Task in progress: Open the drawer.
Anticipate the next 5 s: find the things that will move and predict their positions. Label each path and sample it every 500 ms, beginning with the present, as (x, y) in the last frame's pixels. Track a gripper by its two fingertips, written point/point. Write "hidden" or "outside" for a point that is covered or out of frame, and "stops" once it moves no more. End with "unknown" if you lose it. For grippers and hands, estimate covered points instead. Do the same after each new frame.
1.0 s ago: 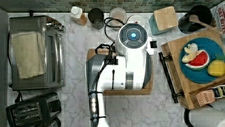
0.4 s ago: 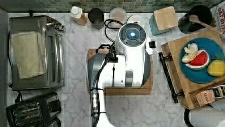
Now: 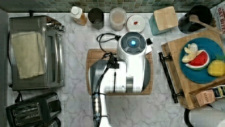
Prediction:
wooden drawer with black handle: (193, 69) (193, 69) (193, 69) (193, 69) (193, 69) (193, 69) (193, 69) (193, 70) (193, 70) (190, 71) (179, 74)
gripper: (135, 64)/(118, 60) (147, 66)/(129, 67) (167, 68)/(150, 70) (177, 74)/(160, 76) (174, 76)/(159, 79) (173, 77)/(158, 81) (175, 76)/(160, 77) (172, 76)/(158, 80) (171, 77)/(157, 81) (169, 78)/(155, 82) (154, 83)/(141, 87)

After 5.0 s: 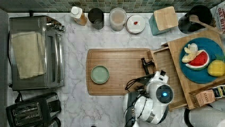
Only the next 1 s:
wooden drawer with black handle: (179, 74) (167, 78) (164, 79)
gripper: (154, 83)/(141, 87) (140, 86)/(127, 90) (136, 88)/(122, 92)

